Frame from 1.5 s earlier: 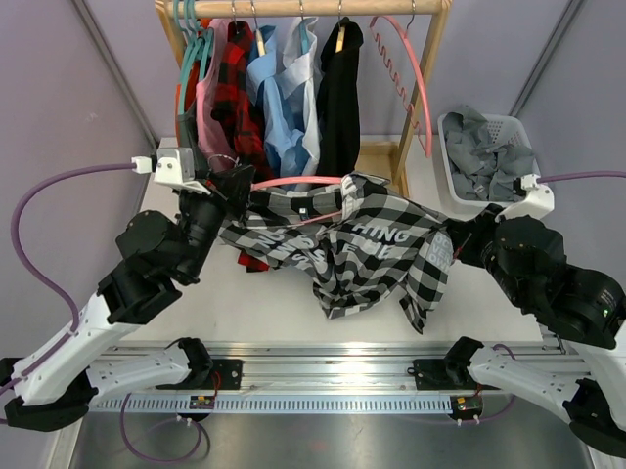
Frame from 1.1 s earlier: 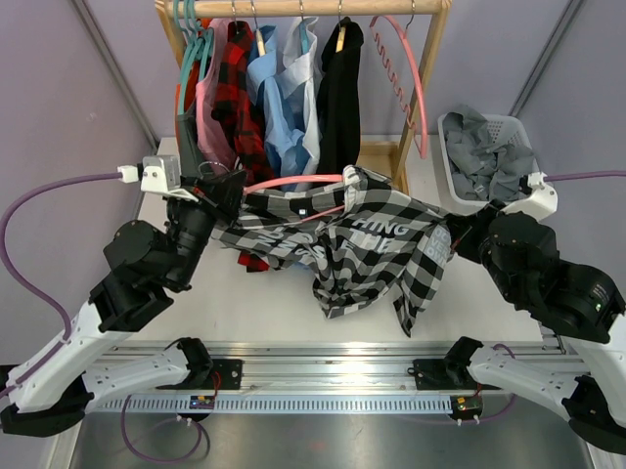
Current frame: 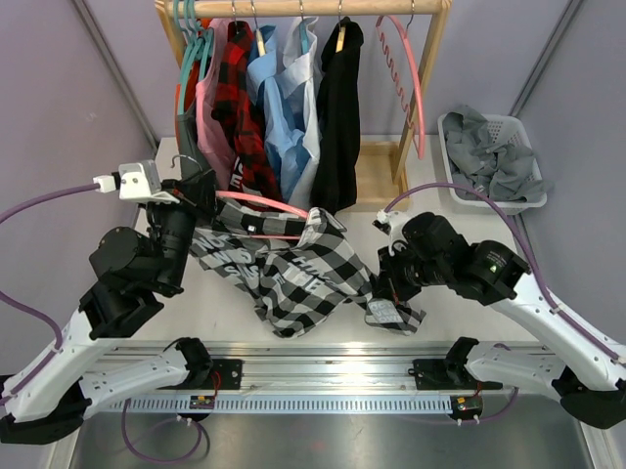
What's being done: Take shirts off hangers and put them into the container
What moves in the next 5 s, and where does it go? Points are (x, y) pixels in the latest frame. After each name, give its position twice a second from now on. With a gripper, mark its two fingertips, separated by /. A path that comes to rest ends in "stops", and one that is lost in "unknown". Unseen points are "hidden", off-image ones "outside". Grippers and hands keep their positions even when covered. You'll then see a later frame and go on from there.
black and white checkered shirt: (296, 271) (313, 247) (327, 261) (328, 258) (321, 264) (311, 270) (303, 271) (295, 272) (291, 276) stops
pink plastic hanger: (252, 215) (256, 196) (287, 207) (292, 205) (297, 213) (288, 220) (275, 223) (262, 225) (255, 227) stops
robot's left gripper: (206, 169)/(208, 169) (207, 157)/(209, 157) (249, 191)/(251, 190) (255, 197)/(256, 197) (260, 193)/(261, 193) (251, 200)/(252, 200) (228, 198)/(229, 198) (209, 189)/(210, 189) (199, 201)/(200, 201) (202, 204)/(202, 204) (201, 207)/(202, 207)
robot's right gripper: (376, 293)/(376, 293) (378, 291)/(400, 274) (383, 268)/(403, 248) (385, 236)/(420, 219) (376, 223)/(413, 206) (364, 226)/(397, 204) (370, 231)/(370, 231) (382, 240)/(382, 240) (375, 244)/(375, 244) (377, 239)/(377, 239) (371, 245)/(371, 245)

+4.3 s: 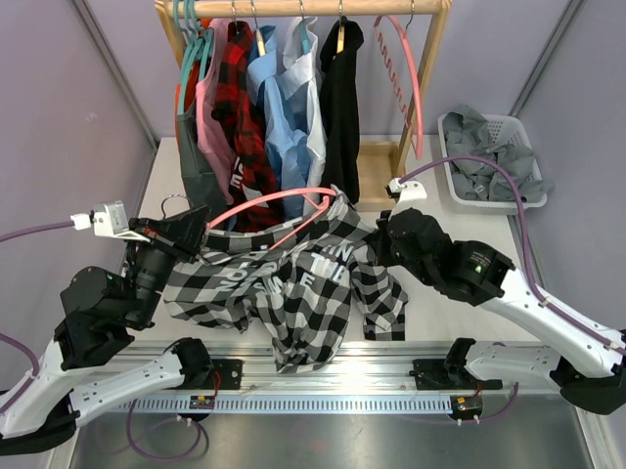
black and white checkered shirt: (291, 277) (291, 277) (292, 279) (302, 284) (318, 310) (329, 317) stops
pink plastic hanger: (255, 227) (256, 228) (251, 219) (247, 189) (278, 193) (278, 241) (255, 254) (306, 262) (342, 288) (318, 270) (318, 288)
robot's left gripper: (200, 204)/(200, 204) (202, 206)/(202, 206) (182, 203)/(182, 203) (182, 194)/(182, 194) (254, 190)/(254, 190) (240, 188)/(240, 189) (256, 177)/(256, 177) (314, 197)/(314, 197) (330, 237)/(330, 237) (325, 228)/(325, 228) (327, 251)/(327, 251)
robot's right gripper: (376, 240)/(376, 240) (375, 242)/(375, 242) (374, 251)/(374, 251) (382, 257)/(382, 257) (386, 273)/(386, 273) (391, 277)/(391, 277) (379, 283)/(408, 270) (417, 239)/(456, 225) (395, 247)/(431, 228) (379, 281)/(409, 259) (378, 274)/(407, 247)

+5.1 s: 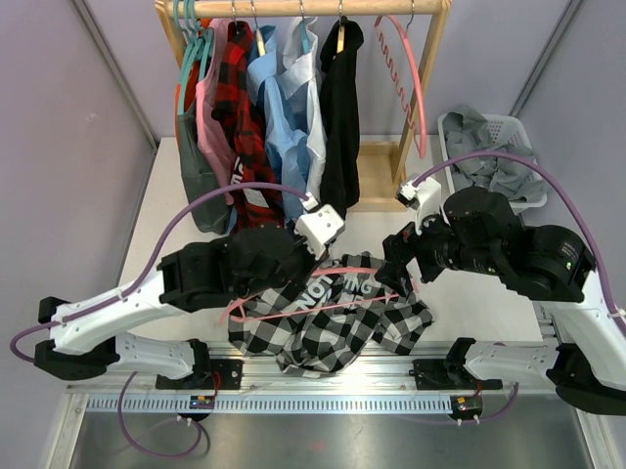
pink plastic hanger: (318, 291) (318, 294) (336, 279) (384, 236) (431, 192) (437, 154) (390, 123) (387, 87) (407, 79) (379, 83) (376, 80)
robot's left gripper: (327, 254)/(327, 254) (321, 255)/(321, 255) (316, 240)/(316, 240) (253, 193)/(295, 215) (213, 189)/(254, 202) (216, 202)/(255, 214) (213, 212)/(249, 223) (208, 221)/(240, 232) stops
robot's right gripper: (377, 275)/(406, 247) (375, 297)/(399, 268) (381, 297)/(382, 295) (394, 287)/(397, 284) (464, 239)/(468, 237) (461, 209)/(466, 208) (408, 162)/(412, 161) (408, 139)/(413, 138) (429, 130)/(434, 129) (396, 122)/(401, 121) (392, 110)/(396, 109)

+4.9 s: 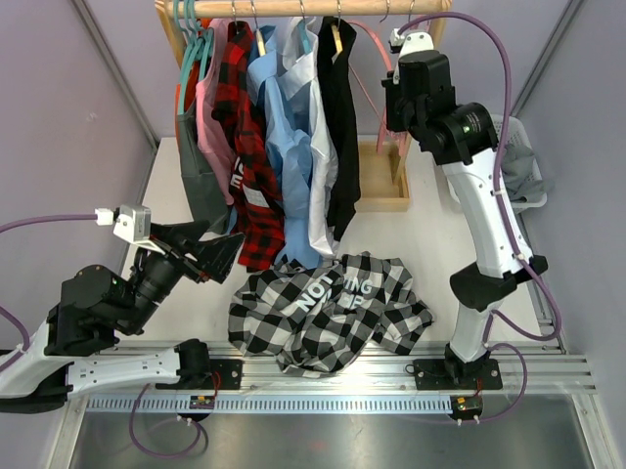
black and white checkered shirt: (329, 313) (329, 313) (329, 313) (328, 313) (326, 313) (329, 313) (378, 287) (451, 233) (481, 159) (510, 84) (511, 84)
robot's left gripper: (211, 222)/(243, 233) (212, 222)/(244, 233) (221, 223)/(254, 235) (224, 228)/(258, 239) (224, 234)/(256, 244) (220, 238)/(252, 248) (218, 240)/(249, 249) (228, 243)/(259, 254) (231, 238)/(262, 250) (219, 239)/(250, 249) (220, 237)/(252, 246)
robot's right gripper: (393, 110)/(397, 110) (379, 121)/(408, 117) (394, 168)/(435, 161) (344, 297)/(376, 285) (293, 310)/(325, 299) (298, 312)/(329, 305) (356, 301)/(358, 301) (478, 218)/(479, 219) (525, 69)/(526, 70) outside (533, 63)/(534, 64)

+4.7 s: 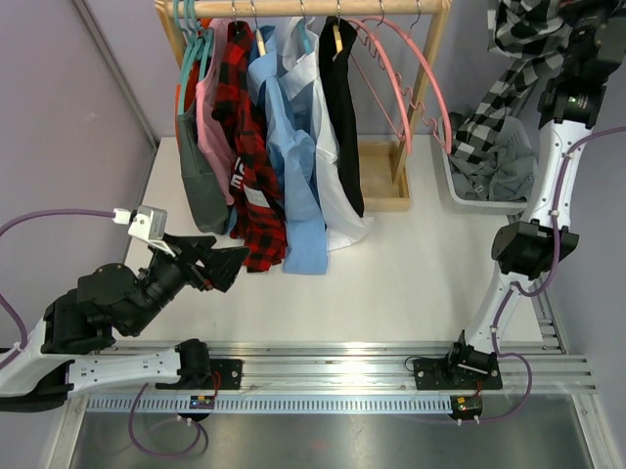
black and white checkered shirt: (515, 70) (507, 96) (500, 123) (492, 149) stops
black shirt: (340, 115) (340, 115) (340, 115) (340, 115) (340, 115) (340, 115) (341, 115) (343, 115) (345, 115) (360, 117) (380, 136)
wooden hanger: (339, 61) (339, 61) (339, 61) (339, 61) (339, 61) (339, 61) (339, 60) (339, 60) (339, 59) (360, 57) (378, 84)
robot's left gripper: (217, 238)/(248, 247) (224, 238)/(258, 246) (220, 245)/(251, 253) (216, 244)/(247, 252) (216, 240)/(246, 251) (218, 240)/(247, 252) (212, 241)/(240, 252) (210, 246)/(236, 257) (212, 249)/(238, 259) (212, 249)/(238, 259) (222, 242)/(252, 255)
robot's right gripper: outside (514, 133)/(515, 134) (496, 169)/(497, 170) (532, 71)/(557, 100) (464, 112)/(500, 113) (341, 129)/(377, 117) (334, 109)/(369, 101) (336, 109)/(354, 104) (348, 101)/(351, 99) (375, 87)/(379, 86) (402, 123)/(407, 122)

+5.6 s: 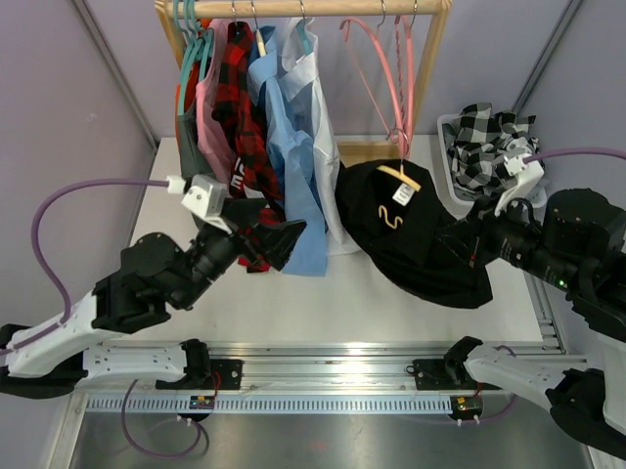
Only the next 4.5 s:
black shirt: (411, 233) (421, 264) (416, 275) (417, 276) (401, 267) (386, 235) (380, 215) (367, 195) (360, 195) (358, 200)
wooden hanger: (396, 191) (392, 222) (384, 225) (385, 226) (371, 202) (357, 162) (346, 139) (320, 115) (318, 119) (319, 122)
robot's left gripper: (270, 202)/(306, 222) (359, 192)/(398, 217) (379, 191)/(416, 216) (393, 198)/(395, 199) (386, 181)/(386, 181) (362, 125)/(362, 125) (365, 107)/(365, 107) (322, 78)/(322, 78) (322, 84)/(322, 84) (324, 86)/(324, 86)
robot's right gripper: (436, 228)/(440, 227) (438, 264)/(440, 261) (428, 261)/(430, 259) (429, 260)/(431, 258) (421, 263)/(437, 247) (417, 266)/(423, 261) (417, 256)/(420, 254) (428, 274)/(436, 267) (419, 263)/(453, 242) (399, 243)/(399, 243)

